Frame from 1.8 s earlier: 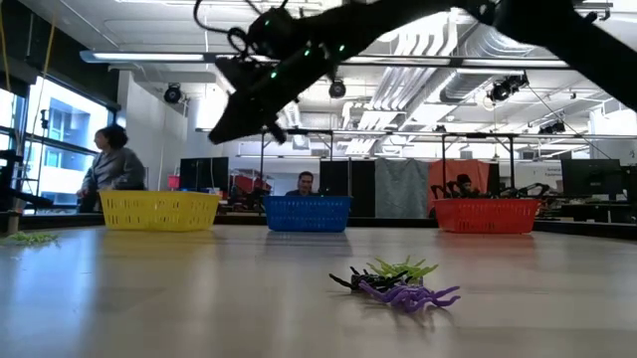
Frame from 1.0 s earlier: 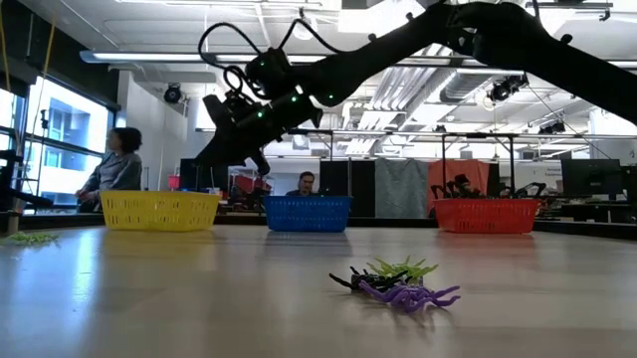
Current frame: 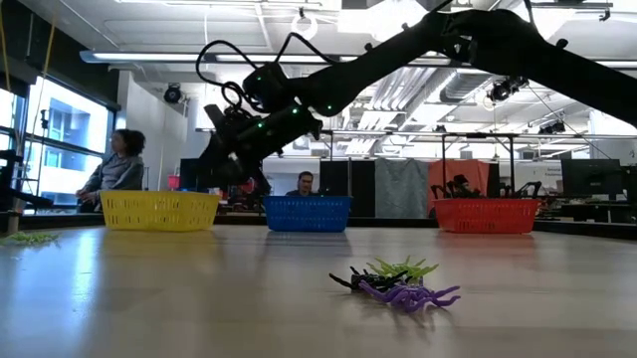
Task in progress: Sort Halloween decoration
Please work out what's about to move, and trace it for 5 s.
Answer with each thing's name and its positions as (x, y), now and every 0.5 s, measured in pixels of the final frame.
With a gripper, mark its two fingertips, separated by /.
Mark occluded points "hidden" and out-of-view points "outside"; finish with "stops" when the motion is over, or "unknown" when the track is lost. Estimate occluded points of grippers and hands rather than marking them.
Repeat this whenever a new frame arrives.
robot's left gripper: outside outside outside outside outside outside (177, 2)/outside (178, 2)/outside outside outside outside
robot's right gripper: (190, 170)/(200, 181) (249, 95)/(255, 106) (389, 30)/(388, 47) outside outside outside outside outside outside outside (611, 121)/(611, 121)

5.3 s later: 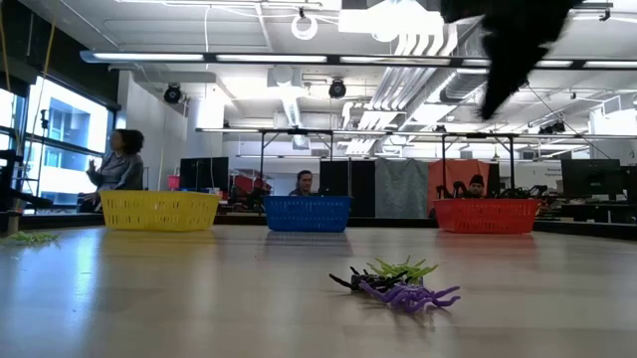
robot's left gripper: outside outside (212, 4)/(221, 1) (212, 5)/(221, 1) (211, 5)/(220, 2) (207, 10)/(215, 7) (207, 10)/(216, 6) (213, 7)/(223, 1) (207, 11)/(216, 4) (203, 7)/outside (203, 7)/outside
robot's right gripper: (483, 118)/(483, 118) (332, 103)/(332, 103) (307, 157)/(307, 157) (315, 184)/(315, 184) (309, 184)/(317, 186) (352, 161)/(359, 164) (576, 76)/(570, 92) outside outside outside outside

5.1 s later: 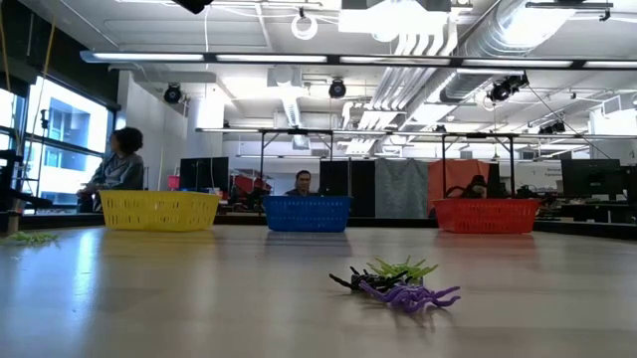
robot's left gripper: (204, 7)/outside (204, 6)/outside (204, 6)/outside (204, 6)/outside (208, 3)/outside (218, 3)/outside (229, 15)/(239, 12) (229, 15)/(239, 12) (229, 15)/(239, 12) (228, 16)/(238, 13) (225, 13)/(235, 9)
robot's right gripper: outside outside outside outside (500, 151)/(500, 151) (386, 128)/(386, 128) (337, 165)/(337, 165) (327, 181)/(327, 181) (323, 178)/(329, 183) (319, 173)/(327, 181) (418, 156)/(422, 170)

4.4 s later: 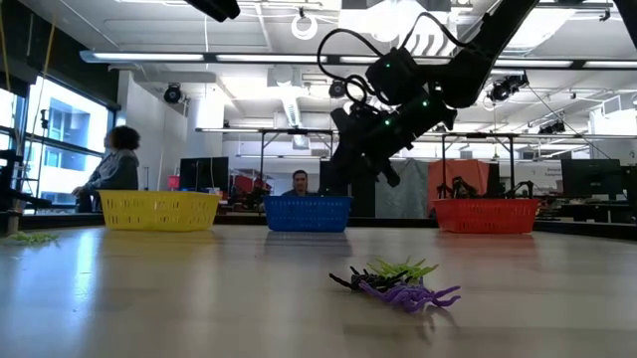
robot's left gripper: (228, 16)/(238, 13) (226, 14)/(236, 10) (225, 13)/(235, 9) (222, 10)/(232, 5) (218, 7)/(227, 1) (217, 7)/(226, 1) (214, 4)/outside stops
robot's right gripper: (320, 176)/(329, 184) (378, 157)/(384, 170) outside outside outside outside outside outside outside outside outside

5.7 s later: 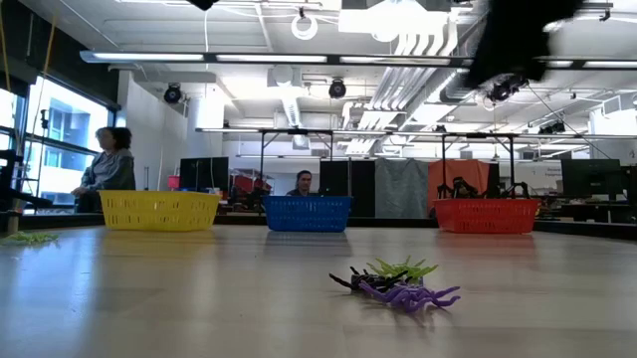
robot's left gripper: (212, 3)/outside (212, 5)/outside (224, 17)/(233, 14) (227, 20)/(235, 17) (226, 20)/(235, 18) (218, 26)/(225, 22) (90, 145)/(94, 150) (29, 190)/(24, 204) (17, 211)/(10, 226) (7, 225)/outside (12, 164)/(6, 177)
robot's right gripper: (469, 86)/(469, 86) (344, 122)/(344, 122) (322, 169)/(322, 169) (322, 187)/(322, 187) (316, 183)/(322, 185) (375, 160)/(381, 169) (498, 92)/(493, 110) outside/(625, 69) outside stops

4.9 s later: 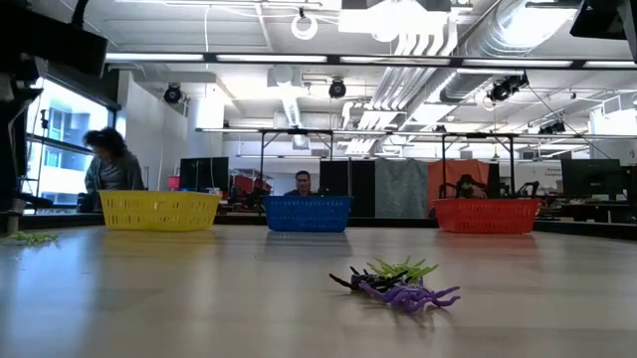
green toy spider: (20, 238) (20, 238) (20, 238) (19, 238) (18, 239) (26, 238) (27, 240) (25, 235) (73, 177) (120, 141) (156, 145)
robot's left gripper: (19, 175)/(10, 186) (1, 184)/outside (15, 186)/(17, 199) (16, 202)/(31, 221) (25, 236)/(46, 248) (35, 244)/(60, 248) (42, 248)/(44, 248) (44, 230)/(45, 230) (84, 189)/(84, 189) (139, 126)/(139, 126) (170, 137)/(170, 137)

